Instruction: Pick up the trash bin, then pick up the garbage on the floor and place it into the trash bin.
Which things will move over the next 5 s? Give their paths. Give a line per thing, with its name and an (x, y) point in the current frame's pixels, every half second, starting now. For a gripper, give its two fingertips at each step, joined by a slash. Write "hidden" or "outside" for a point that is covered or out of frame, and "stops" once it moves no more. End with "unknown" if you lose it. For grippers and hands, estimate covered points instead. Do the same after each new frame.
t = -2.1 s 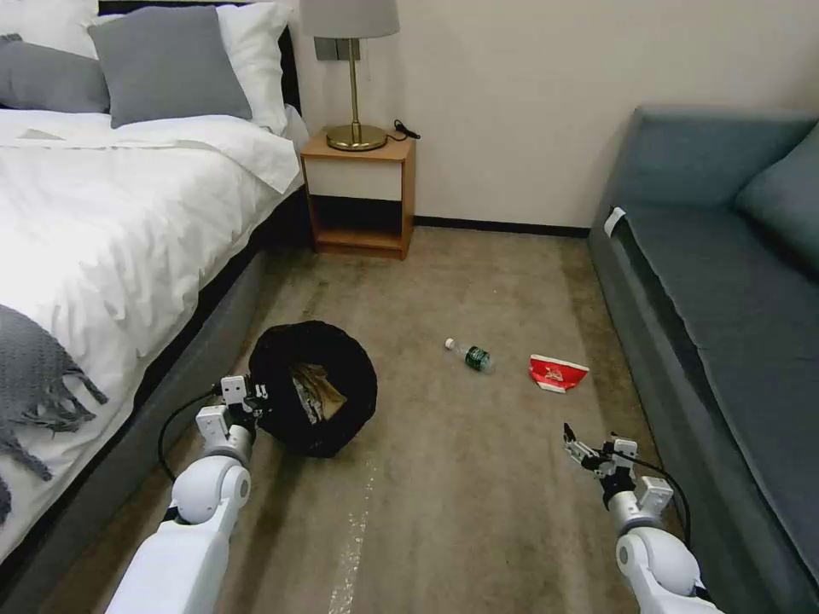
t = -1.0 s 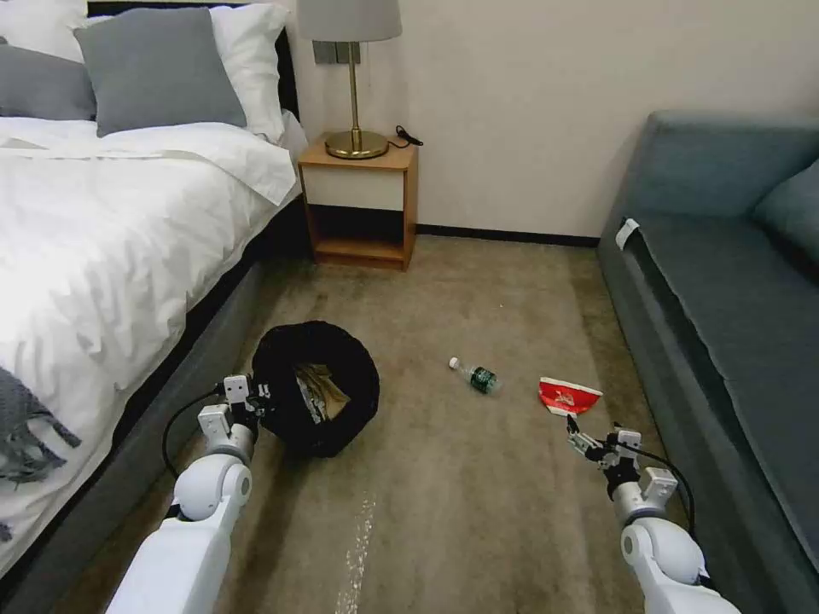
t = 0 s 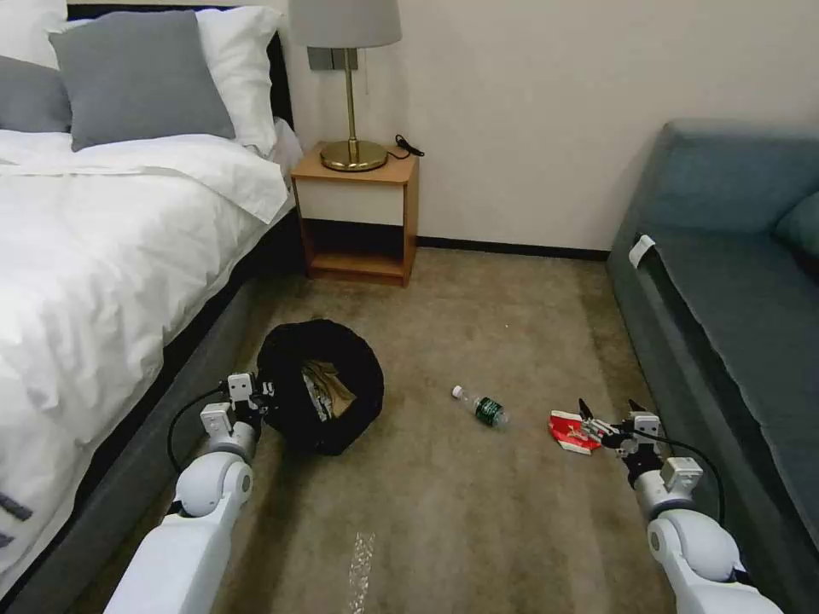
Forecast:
black-lined trash bin: (320, 386) (323, 390) (323, 394) (323, 397) (323, 396) (320, 395) (318, 397) (316, 402) (314, 404) stops
plastic bottle with green label: (482, 407) (485, 423) (485, 445) (481, 478) (481, 491) (481, 491) (481, 491) (481, 491) (480, 492) (480, 486) (488, 454)
red and white wrapper: (578, 432) (587, 451) (592, 475) (597, 512) (600, 528) (600, 528) (600, 528) hidden (600, 528) stops
robot's left gripper: (269, 373)/(270, 373) (271, 374)/(272, 374) (274, 379)/(274, 379) (273, 382)/(273, 382) (277, 386)/(278, 386) (270, 387)/(271, 387) (269, 393)/(270, 393) (268, 396)/(268, 396) (263, 396)/(263, 396) stops
robot's right gripper: (631, 404)/(582, 403) (621, 401)/(572, 408) (620, 403)/(572, 410) (613, 405)/(565, 412) (594, 391)/(549, 405) (544, 398)/(509, 422) (513, 447)/(483, 475) (507, 473)/(480, 504) (506, 484)/(484, 513) (495, 490)/(488, 501) (499, 461)/(493, 468)

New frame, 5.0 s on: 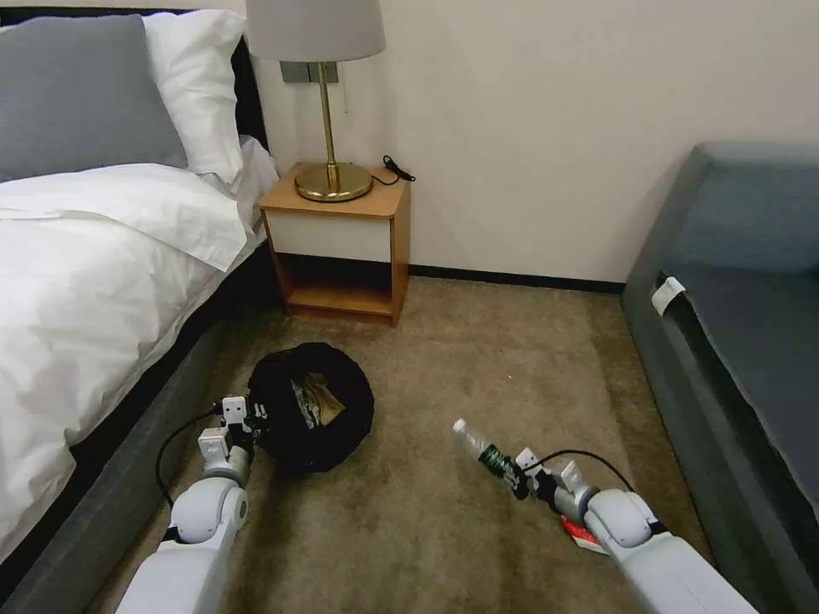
black-lined trash bin: (311, 407) (310, 409) (320, 409) (331, 403) (337, 403) (335, 404) (333, 404) (327, 406) (316, 406) (302, 403) (289, 398)
plastic bottle with green label: (488, 454) (477, 372) (417, 348) (361, 374) (352, 391) (339, 397) (326, 403) (321, 403) (308, 402) (295, 399) (285, 396)
robot's left gripper: (260, 393)/(260, 393) (258, 395)/(259, 395) (269, 395)/(270, 395) (279, 387)/(280, 387) (285, 386)/(286, 386) (282, 388)/(283, 388) (281, 389)/(281, 389) (276, 391)/(276, 391) (266, 390)/(266, 390) (251, 383)/(251, 383) (235, 381)/(235, 381)
robot's right gripper: (499, 461)/(493, 468) (485, 386)/(477, 390) (407, 355)/(398, 358) (366, 393)/(357, 397) (361, 409)/(352, 413) (372, 408)/(343, 424) (398, 403)/(359, 424) (486, 418)/(451, 444) (511, 453)/(478, 482) (534, 473)/(502, 504) (556, 495)/(525, 529)

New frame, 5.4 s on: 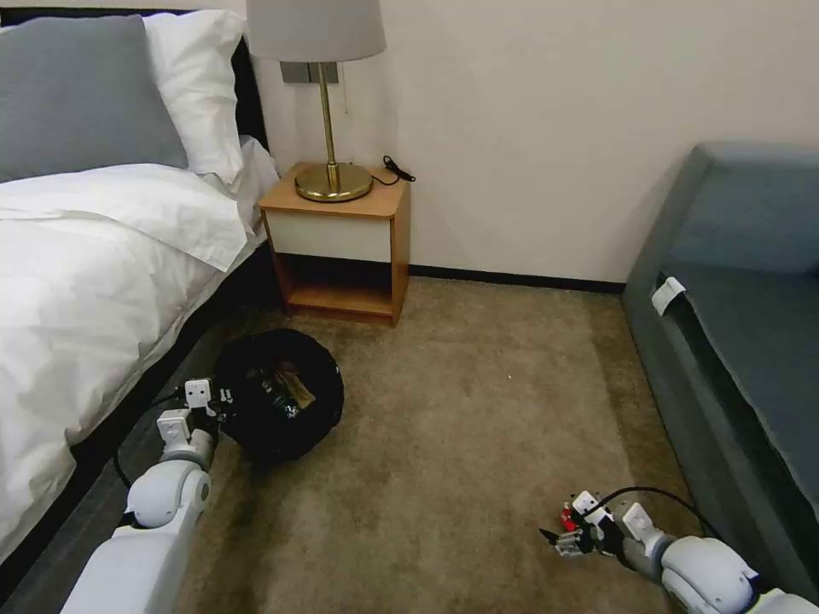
black-lined trash bin: (279, 394) (280, 394) (282, 395) (283, 395) (286, 394) (286, 396) (289, 396) (302, 396) (318, 397) (330, 400) (337, 400)
plastic bottle with green label: (278, 393) (279, 394) (280, 395) (280, 395) (284, 393) (283, 395) (287, 394) (298, 394) (312, 395) (323, 398) (328, 396)
red and white wrapper: (600, 528) (598, 530) (597, 531) (595, 533) (592, 536) (590, 532) (577, 499) (519, 439) (451, 410) (398, 397) (378, 403)
robot's left gripper: (226, 379)/(227, 379) (233, 379)/(233, 379) (232, 381)/(232, 381) (231, 381)/(231, 381) (234, 379)/(235, 379) (233, 382)/(234, 382) (237, 380)/(237, 380) (249, 378)/(250, 378) (267, 376)/(267, 376) (282, 378)/(282, 378) (289, 371)/(290, 371)
robot's right gripper: (574, 498)/(543, 532) (598, 507)/(567, 540) (599, 510)/(570, 543) (585, 517)/(570, 536) (576, 525)/(576, 525) (573, 520)/(572, 520) (564, 488)/(564, 488) (503, 421)/(502, 421) (437, 401)/(437, 401) (375, 376)/(375, 376) (346, 366)/(346, 366)

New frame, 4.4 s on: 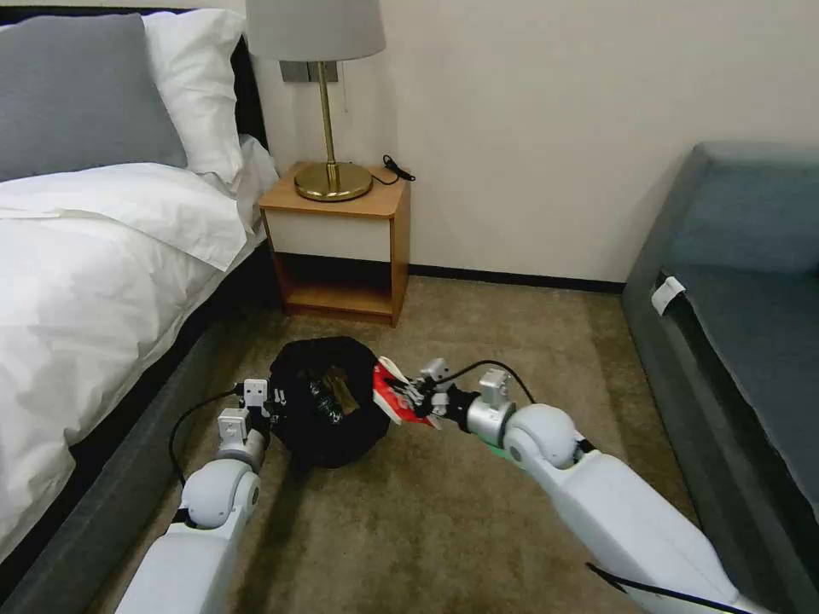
black-lined trash bin: (329, 400) (335, 400) (342, 399) (348, 400) (350, 402) (345, 394) (337, 373) (343, 371) (344, 390) stops
plastic bottle with green label: (322, 398) (327, 396) (333, 395) (337, 395) (340, 397) (333, 389) (324, 371) (337, 381) (343, 407) (347, 402) (347, 400)
red and white wrapper: (402, 395) (382, 402) (362, 408) (345, 414) (339, 417) (336, 409) (333, 393) (356, 392) (363, 407) (367, 399) (365, 393)
robot's left gripper: (280, 378)/(280, 378) (290, 371)/(290, 371) (290, 372)/(291, 372) (297, 375)/(298, 375) (299, 376)/(299, 376) (298, 372)/(298, 372) (280, 359)/(280, 359) (303, 371)/(303, 371) (293, 405)/(293, 405) (304, 394)/(304, 394) (299, 403)/(311, 392)
robot's right gripper: (390, 382)/(390, 382) (346, 364)/(345, 364) (350, 365)/(340, 372) (372, 362)/(342, 380) (458, 353)/(421, 368) (531, 371)/(491, 377) (567, 385)/(526, 386) (587, 398)/(545, 397) (582, 403)/(540, 403) (570, 402)/(528, 403) (568, 402)/(527, 402)

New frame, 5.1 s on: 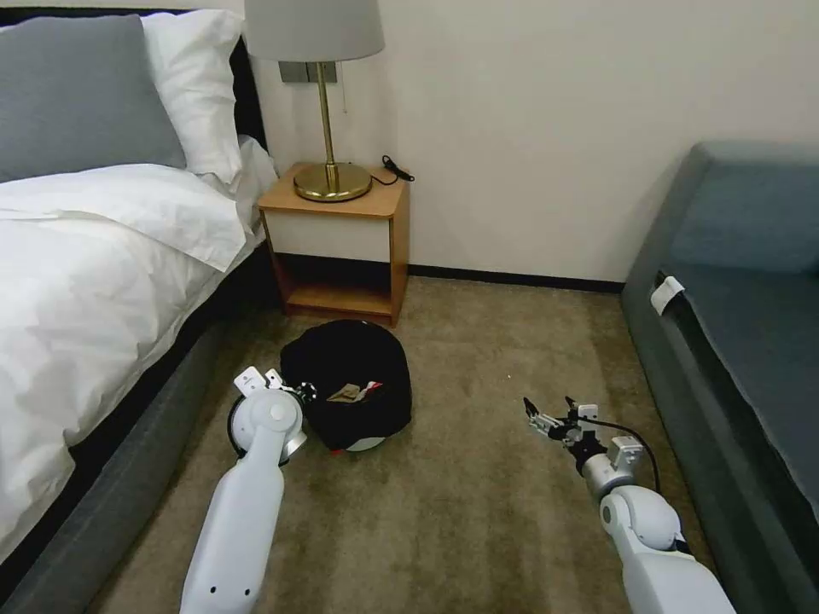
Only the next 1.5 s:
robot's left gripper: (295, 405)/(311, 391) (269, 406)/(308, 379) (237, 396)/(284, 374) (233, 380)/(287, 374)

